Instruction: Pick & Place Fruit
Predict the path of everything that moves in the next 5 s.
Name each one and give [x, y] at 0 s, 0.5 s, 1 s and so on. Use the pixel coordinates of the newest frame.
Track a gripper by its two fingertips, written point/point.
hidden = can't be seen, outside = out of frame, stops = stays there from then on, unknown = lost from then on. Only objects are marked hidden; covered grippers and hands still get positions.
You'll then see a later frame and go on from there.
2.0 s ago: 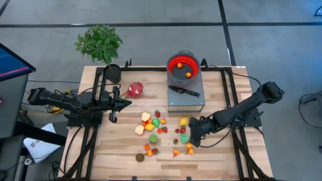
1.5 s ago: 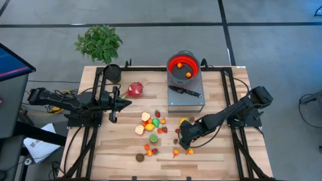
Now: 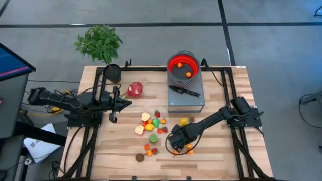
robot's right gripper: [180, 143]/[186, 135] [179, 143]/[185, 136] [180, 142]/[183, 137] [180, 143]/[182, 140] [176, 143]/[178, 140] [178, 142]/[179, 140] [178, 142]/[179, 139] [178, 141]/[179, 139] [176, 134]/[177, 132] [175, 104]/[176, 101] [184, 63]/[185, 61]

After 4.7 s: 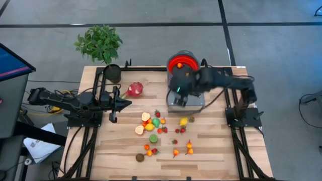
small orange fruit: [180, 65] [180, 65] [180, 65] [179, 65] [175, 67] [175, 74] stops
robot's right gripper: [179, 87]/[180, 84] [184, 58]/[185, 56] [182, 64]/[183, 63] [181, 65]/[183, 61] [183, 62]/[184, 59] [184, 68]/[184, 67] [181, 90]/[181, 90] [188, 114]/[188, 114] [187, 129]/[187, 129] [185, 137]/[185, 137] [181, 135]/[181, 135]

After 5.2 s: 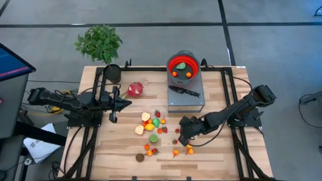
robot's right gripper: [181, 133]/[181, 133] [181, 134]/[183, 132] [183, 133]/[186, 130] [181, 133]/[184, 132] [180, 137]/[182, 135] [177, 137]/[179, 136] [175, 135]/[178, 133] [175, 135]/[177, 133] [174, 135]/[177, 133] [173, 135]/[174, 134] [173, 135]/[173, 135]

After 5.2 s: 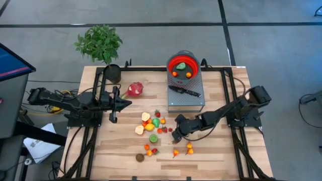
small red strawberry: [171, 130] [172, 111] [177, 89] [180, 72] [176, 68] hidden hidden hidden [175, 70] stops
robot's right gripper: [172, 133]/[172, 133] [172, 115]/[172, 115] [179, 92]/[179, 92] [183, 73]/[183, 73] [176, 66]/[176, 66] [180, 67]/[180, 67] [178, 69]/[179, 67] [182, 64]/[182, 63] [181, 75]/[181, 75] [188, 93]/[188, 93] [189, 110]/[189, 110]

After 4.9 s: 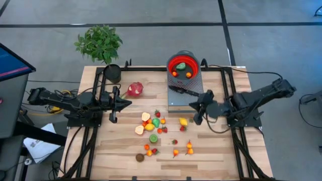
robot's right gripper: [189, 105]/[189, 105] [188, 122]/[188, 122] [192, 120]/[192, 120] [186, 125]/[186, 125] [185, 127]/[185, 127] [186, 127]/[186, 127] [186, 126]/[187, 125] [182, 127]/[189, 121] [178, 127]/[187, 120] [175, 126]/[182, 120] [175, 125]/[182, 120]

